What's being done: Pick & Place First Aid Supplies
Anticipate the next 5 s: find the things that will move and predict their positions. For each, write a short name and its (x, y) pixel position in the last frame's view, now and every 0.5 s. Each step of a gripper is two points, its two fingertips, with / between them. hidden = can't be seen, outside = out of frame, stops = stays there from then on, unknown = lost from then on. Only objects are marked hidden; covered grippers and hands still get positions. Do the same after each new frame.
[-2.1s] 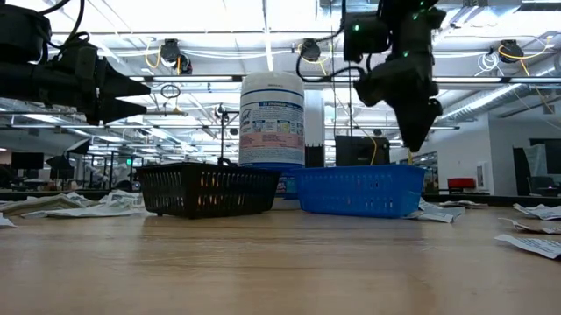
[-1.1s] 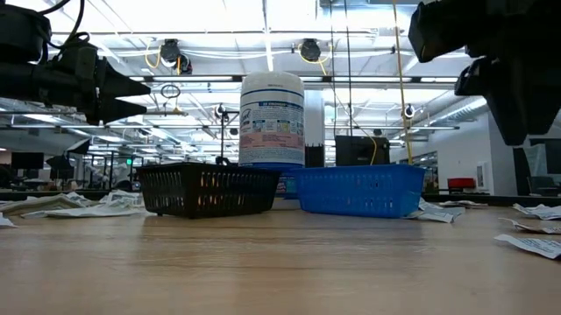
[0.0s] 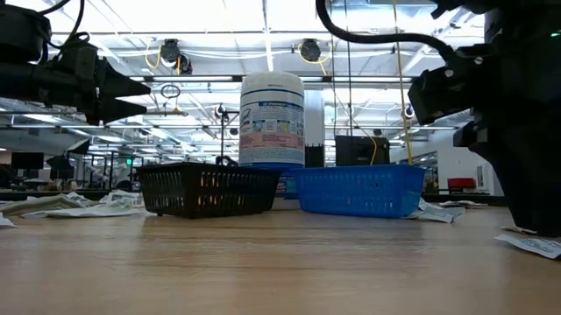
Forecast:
tan and white sachet: (533, 230) (538, 200) (530, 137) (476, 128) (413, 143) (373, 151) (338, 157) hidden hidden hidden hidden
robot's right gripper: (531, 235)/(517, 231) (516, 204)/(516, 204) (528, 114)/(528, 114) (454, 129)/(454, 129) (413, 143)/(413, 143) (372, 155)/(372, 155) (337, 157)/(337, 157) (328, 177)/(328, 177) (327, 178)/(331, 177) (330, 165)/(342, 163) (339, 159)/(353, 157)

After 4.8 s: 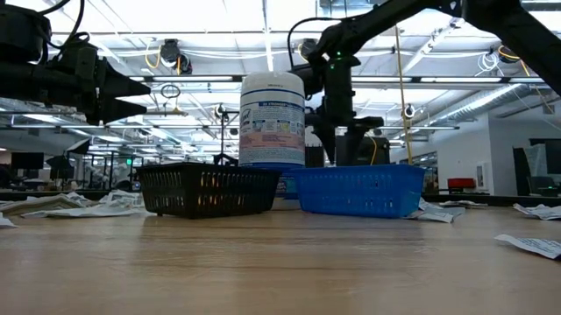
small white sachet: (430, 207) (430, 207) (430, 207) (430, 207) (430, 206) (431, 202) (428, 189) (426, 177) (416, 146) (409, 141) (375, 144)
robot's right gripper: (339, 159)/(353, 157) (355, 156)/(371, 155) (400, 154)/(418, 152) (401, 154)/(421, 154) (416, 189)/(436, 189) (427, 203)/(446, 202) (435, 203)/(439, 203) (423, 184)/(424, 184) (426, 146)/(427, 146) (423, 143)/(423, 143) (367, 145)/(367, 145)

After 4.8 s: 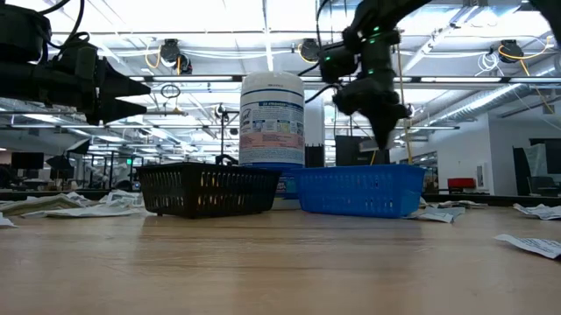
robot's right gripper: (387, 143)/(387, 143) (345, 145)/(345, 145) (342, 170)/(343, 170) (339, 176)/(341, 176) (334, 165)/(341, 166) (342, 150)/(351, 152) (383, 147)/(395, 148) (417, 156)/(428, 157) (426, 192)/(435, 190) (427, 204)/(432, 202) (430, 197)/(430, 197)

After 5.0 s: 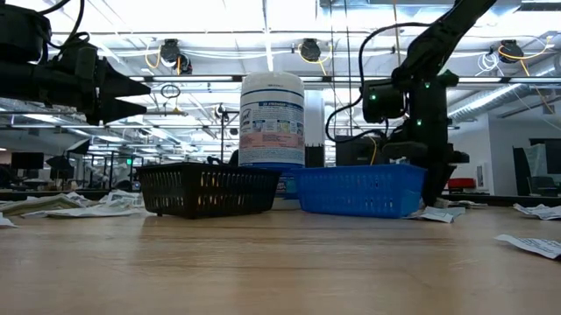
square white wipe packet: (432, 205) (424, 167) (402, 141) (383, 131) hidden hidden hidden hidden hidden hidden hidden
robot's right gripper: (430, 197)/(430, 197) (425, 152)/(425, 152) (400, 133)/(400, 133) (380, 124)/(380, 124) (371, 138)/(371, 138) (378, 183)/(378, 183) (380, 178)/(381, 178) (404, 140)/(403, 143) (399, 145)/(404, 146) (402, 150)/(408, 150) (411, 170)/(418, 168)

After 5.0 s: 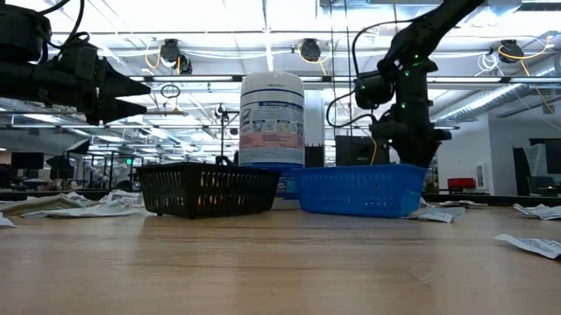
square white wipe packet: (421, 207) (421, 207) (421, 205) (414, 174) (396, 154) (392, 147) (384, 146) hidden hidden hidden hidden
robot's right gripper: (411, 170)/(418, 168) (415, 187)/(422, 185) (416, 188)/(416, 188) (418, 159)/(418, 159) (395, 140)/(395, 140) (395, 132)/(395, 132) (389, 135)/(389, 135) (369, 159)/(369, 159) (368, 174)/(367, 174) (367, 141)/(374, 143) (406, 128)/(415, 130)

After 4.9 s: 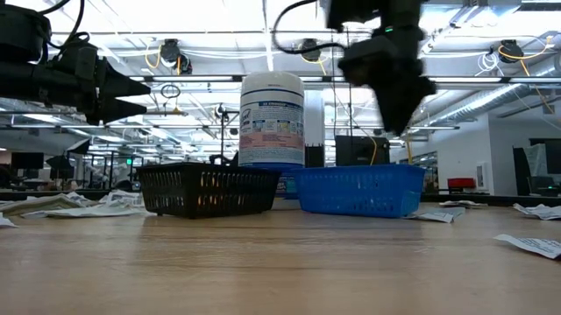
small white sachet: (529, 210) (529, 210) (529, 210) (529, 211) (528, 209) (519, 190) (500, 153) (495, 142) (448, 134) (387, 131) (366, 136)
large white printed packet: (547, 213) (547, 213) (547, 213) (548, 213) (549, 210) (543, 194) (530, 184) (537, 207) (543, 218) stops
robot's right gripper: (388, 128)/(397, 131) (464, 134)/(473, 135) (507, 149)/(516, 149) (513, 187)/(522, 185) (522, 205)/(528, 203) (511, 186)/(511, 186) (477, 131)/(477, 131) (487, 138)/(487, 138) (453, 129)/(453, 129) (377, 125)/(377, 125) (360, 149)/(360, 149)

